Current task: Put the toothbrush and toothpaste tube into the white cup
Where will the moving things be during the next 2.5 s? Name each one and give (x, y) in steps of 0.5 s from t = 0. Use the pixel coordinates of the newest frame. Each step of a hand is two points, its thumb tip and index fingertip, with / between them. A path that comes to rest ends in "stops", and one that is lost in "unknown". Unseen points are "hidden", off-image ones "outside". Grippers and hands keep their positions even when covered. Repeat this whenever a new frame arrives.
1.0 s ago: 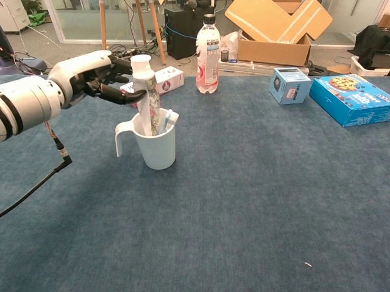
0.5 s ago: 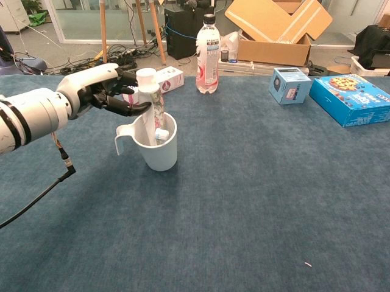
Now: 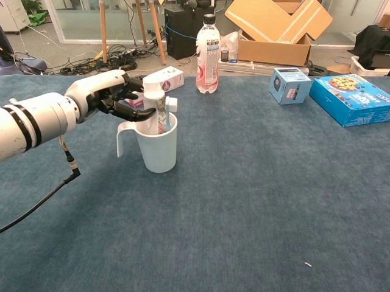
blue and white toothbrush: (168, 126) (166, 128) (154, 134) stops
five-fingered robot hand: (154, 111)/(150, 89) (150, 113)/(147, 92) (142, 108)/(140, 88) (103, 96)/(114, 76) (66, 88)/(86, 72) outside

